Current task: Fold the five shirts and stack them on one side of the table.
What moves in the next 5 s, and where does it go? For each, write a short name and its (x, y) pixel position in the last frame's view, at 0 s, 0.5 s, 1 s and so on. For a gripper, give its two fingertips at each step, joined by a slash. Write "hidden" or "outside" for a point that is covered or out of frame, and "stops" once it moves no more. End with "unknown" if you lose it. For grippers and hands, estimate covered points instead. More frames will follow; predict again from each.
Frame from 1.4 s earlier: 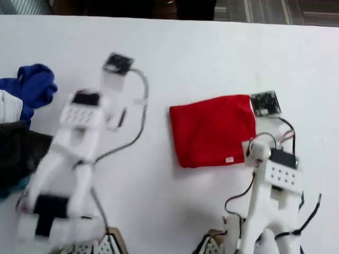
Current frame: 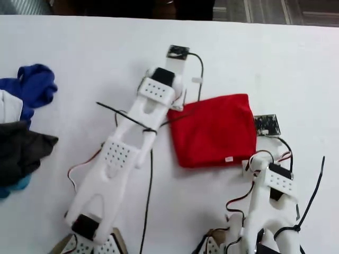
left gripper: (167, 111)/(173, 113) (167, 113)/(173, 114) (167, 114)/(173, 116) (169, 120)/(174, 122) (173, 131)/(177, 134) (176, 143)/(181, 146) (179, 151)/(183, 154) (180, 150)/(185, 153) (181, 148)/(185, 151) (180, 148)/(185, 151) (171, 141)/(175, 144)
right gripper: (252, 164)/(258, 164) (252, 164)/(258, 164) (252, 164)/(258, 164) (251, 155)/(257, 155) (250, 132)/(256, 132) (248, 110)/(254, 110) (241, 110)/(247, 110) (237, 116)/(243, 117) (238, 112)/(244, 112) (240, 104)/(246, 104) (239, 98)/(246, 99)

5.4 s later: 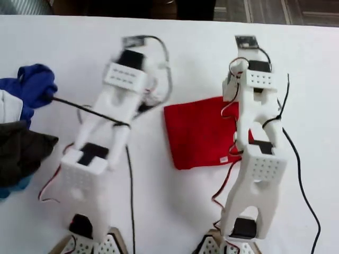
red folded shirt: (209, 133) (209, 133) (209, 133) (209, 133) (209, 133) (210, 134) (210, 134) (258, 107) (284, 99) (286, 96) (287, 96)
left gripper: (135, 108)/(140, 110) (79, 102)/(86, 101) (75, 118)/(81, 118) (70, 135)/(77, 135) (66, 148)/(73, 148) stops
right gripper: (232, 101)/(238, 102) (241, 97)/(249, 98) (239, 106)/(253, 105) (238, 115)/(257, 112) (236, 122)/(258, 119) (236, 125)/(253, 123) (236, 127)/(247, 126) (284, 105)/(290, 106) (302, 105)/(308, 106) (302, 103)/(309, 104) (307, 88)/(319, 93)

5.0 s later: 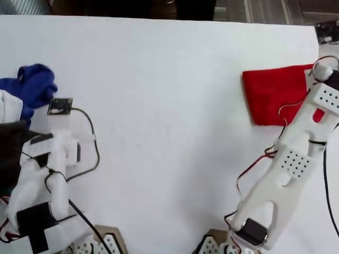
dark grey printed shirt: (19, 151) (19, 151) (19, 151) (20, 150) (27, 142) (85, 131) (144, 141) (139, 147) stops
left gripper: (65, 148)/(72, 148) (63, 146)/(70, 146) (5, 132)/(24, 122) (10, 136)/(20, 130) (31, 128)/(37, 124) (100, 102)/(105, 102) (152, 102)/(158, 107) (96, 111)/(108, 105) (16, 141)/(25, 135) outside outside
right gripper: (307, 88)/(319, 93) (298, 77)/(313, 80) (253, 131)/(269, 129) (238, 157)/(253, 153) (233, 170)/(247, 166) (239, 167)/(253, 164) (241, 167)/(253, 165) (240, 167)/(253, 165) (203, 151)/(215, 146) (154, 163)/(166, 151) (146, 161)/(152, 155)

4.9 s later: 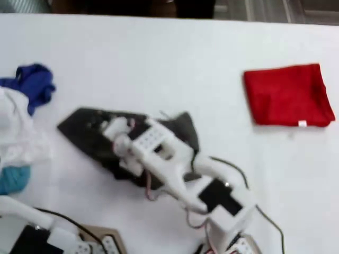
dark grey printed shirt: (137, 147) (145, 145) (147, 145) (147, 145) (149, 145) (150, 144) (165, 140) (184, 138) (198, 140) (203, 142) (206, 143)
left gripper: outside outside outside outside outside outside outside (42, 147)/(54, 145) (97, 125)/(110, 126) (113, 118)/(128, 118) (122, 114)/(138, 115)
right gripper: (135, 170)/(141, 163) (190, 127)/(199, 122) (169, 124)/(181, 116) (106, 154)/(117, 141) (100, 156)/(108, 146) (110, 151)/(115, 146) (156, 120)/(161, 116) (213, 102)/(218, 99) (252, 112)/(257, 109) (264, 121)/(269, 118) (271, 125)/(275, 122)

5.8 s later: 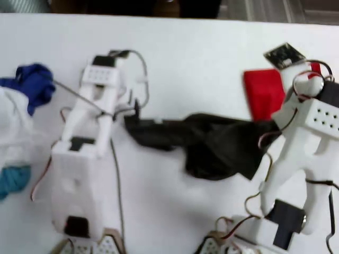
dark grey printed shirt: (206, 143) (205, 143) (205, 143) (190, 130) (164, 122) (160, 126) (160, 126) (160, 126) (160, 126) stops
left gripper: (123, 116)/(137, 118) (123, 111)/(133, 112) (122, 105)/(128, 106) (100, 97)/(105, 98) (66, 99)/(71, 98) (57, 110)/(62, 108) stops
right gripper: (271, 125)/(275, 122) (269, 127)/(274, 123) (268, 128)/(272, 125) (242, 98)/(247, 95) (202, 86)/(210, 83) (210, 93)/(226, 90) (186, 113)/(205, 108) (188, 123)/(203, 118) (190, 120)/(200, 117) (193, 112)/(199, 110) (194, 106)/(200, 105)

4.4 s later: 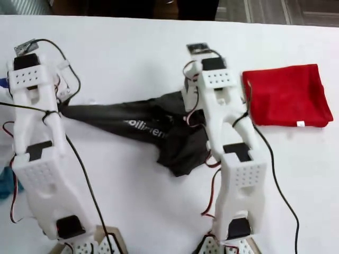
dark grey printed shirt: (161, 126) (162, 126) (163, 125) (164, 124) (164, 123) (163, 107) (162, 92) (169, 85) (187, 95) (193, 107) (189, 122)
left gripper: (59, 110)/(64, 107) (59, 110)/(64, 107) (60, 108)/(65, 106) (62, 107)/(67, 105) (64, 105)/(69, 104) (51, 71)/(56, 71) (38, 37)/(44, 37) (27, 23)/(34, 24) (25, 63)/(33, 63) (9, 92)/(19, 91) (0, 100)/(8, 101)
right gripper: (193, 113)/(199, 111) (194, 108)/(200, 106) (198, 100)/(203, 99) (202, 92)/(207, 91) (206, 84)/(211, 83) (224, 52)/(230, 51) (242, 19)/(249, 19) (256, 5)/(264, 4) (265, 26)/(273, 24) (274, 47)/(284, 45) (302, 58)/(312, 57)

